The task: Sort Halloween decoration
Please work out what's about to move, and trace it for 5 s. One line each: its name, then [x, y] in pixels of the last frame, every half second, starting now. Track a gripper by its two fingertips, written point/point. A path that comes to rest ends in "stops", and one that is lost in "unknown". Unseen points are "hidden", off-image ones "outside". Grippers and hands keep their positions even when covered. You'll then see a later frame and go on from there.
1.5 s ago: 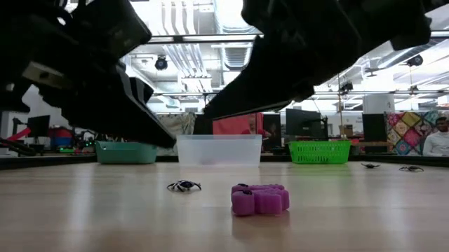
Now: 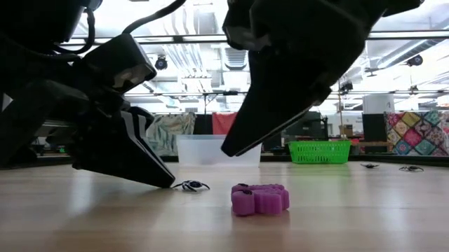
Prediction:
black toy spider: [191, 185] [191, 185] [191, 185] [190, 185] [187, 184] [180, 179] [166, 181] [156, 182] [156, 182] [157, 182] [164, 181]
robot's left gripper: [167, 186]/[167, 186] [168, 183]/[168, 183] [175, 173]/[175, 173] [177, 164]/[177, 164] [171, 118]/[171, 118] [176, 106]/[176, 106] [163, 117]/[163, 117] [160, 156]/[160, 156] [147, 144]/[145, 144] [151, 175]/[149, 182] [158, 180]/[161, 184]
robot's right gripper: [228, 151]/[234, 151] [220, 163]/[228, 161] [201, 189]/[209, 182] [193, 196]/[200, 189] [190, 185]/[192, 183] [187, 160]/[187, 160] [200, 123]/[200, 123] [186, 146]/[187, 146] [217, 122]/[218, 123] [222, 128]/[222, 128] [220, 129]/[221, 129]

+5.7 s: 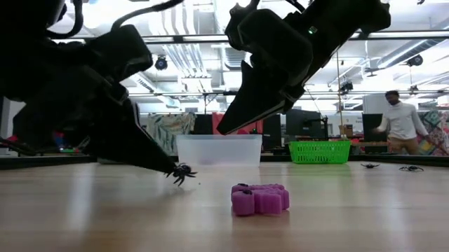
robot's left gripper: [171, 166]/[171, 167] [174, 149]/[174, 149] [175, 134]/[175, 134] [184, 151]/[184, 152] [182, 158]/[180, 162] [185, 157]/[184, 160] [193, 189]/[194, 197] [189, 179]/[187, 184] [190, 144]/[189, 147] [197, 108]/[194, 113] [190, 114]/[187, 118]
robot's right gripper: [221, 131]/[222, 131] [222, 131]/[223, 131] [228, 136]/[228, 137] [232, 141]/[232, 141] [228, 138]/[228, 138] [227, 137]/[227, 137] [228, 138]/[228, 138] [228, 138]/[229, 138] [226, 133]/[227, 134] [196, 97]/[202, 107] [204, 110]/[216, 128]

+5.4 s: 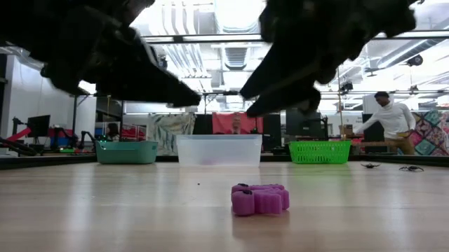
robot's left gripper: [197, 99]/[197, 100] [243, 56]/[245, 56] [263, 57]/[265, 56] [279, 62]/[282, 61] [301, 91]/[305, 91] [297, 105]/[301, 104] [290, 112]/[297, 111] [287, 113]/[299, 111] [280, 61]/[290, 57] [249, 27]/[256, 19] [214, 12]/outside
robot's right gripper: [242, 98]/[247, 115] [312, 47]/[294, 67] [348, 35]/[319, 54] outside/[309, 4] outside outside outside outside outside [313, 60]/[320, 77] [330, 120]/[343, 125]

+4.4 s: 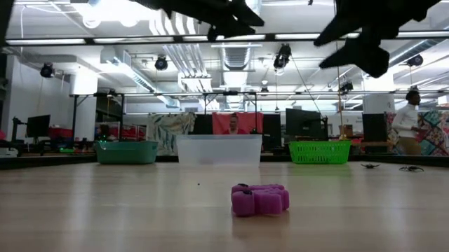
black toy spider: [370, 166] [370, 166] [370, 166] [370, 166] [370, 165] [371, 165] [322, 133] [273, 100] hidden hidden hidden
robot's left gripper: [255, 32]/[263, 25] [220, 11]/outside [203, 23]/[204, 8] [203, 25]/[205, 11] [203, 26]/[205, 12] [203, 26]/[205, 12] [203, 25]/[205, 10] stops
robot's right gripper: [315, 46]/[319, 65] [320, 110]/[333, 119] [367, 149]/[379, 143] [361, 163]/[372, 156] [363, 169]/[369, 166] [365, 168]/[365, 168] [335, 145]/[335, 145] [270, 93]/[270, 93] [311, 134]/[311, 134] [316, 148]/[316, 148] [322, 147]/[323, 147]

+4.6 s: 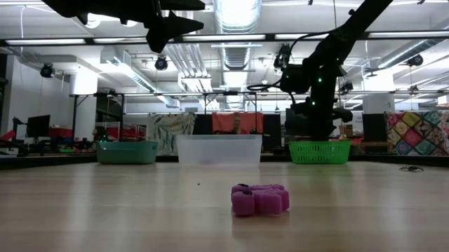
purple Halloween figure: [257, 193] [257, 193] [257, 193] [257, 193] [256, 192] [251, 190] [246, 188] [242, 188] [236, 172] [224, 98] hidden
robot's left gripper: [202, 25]/[204, 8] [203, 26]/[204, 10] [210, 46]/[211, 26] [222, 61]/[224, 37] [259, 136]/[268, 130] [240, 175]/[250, 182] [221, 154]/[231, 159] [231, 173]/[247, 178] [233, 182]/[235, 184] [230, 98]/[230, 98] [225, 88]/[225, 88]
robot's right gripper: [316, 148]/[316, 148] [321, 148]/[324, 146] [309, 120]/[316, 119] [298, 73]/[303, 74] [307, 69]/[309, 72] [310, 81]/[312, 84] [311, 80]/[313, 83] [311, 80]/[313, 82] [311, 80]/[313, 82] [310, 81]/[312, 83] [294, 78]/[297, 78]

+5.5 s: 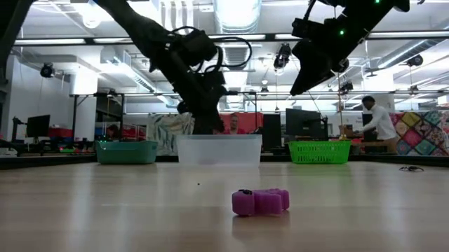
black toy spider: [411, 169] [411, 169] [411, 169] [411, 169] hidden hidden [80, 167] [63, 167] [71, 168] [100, 169] [100, 169]
robot's left gripper: [220, 128]/[220, 128] [218, 128]/[222, 129] [232, 92]/[237, 90] [237, 49]/[242, 44] [227, 32]/[233, 27] [225, 35]/[230, 31] [127, 103]/[131, 106] [60, 155]/[61, 156] [72, 164]/[72, 164] [114, 141]/[114, 141] [100, 161]/[100, 161]
robot's right gripper: [292, 94]/[296, 93] [292, 96]/[296, 96] [305, 108]/[310, 110] [396, 131]/[398, 128] [421, 162]/[424, 157] [378, 167]/[381, 163] [292, 139]/[295, 141] [270, 125]/[274, 128] stops

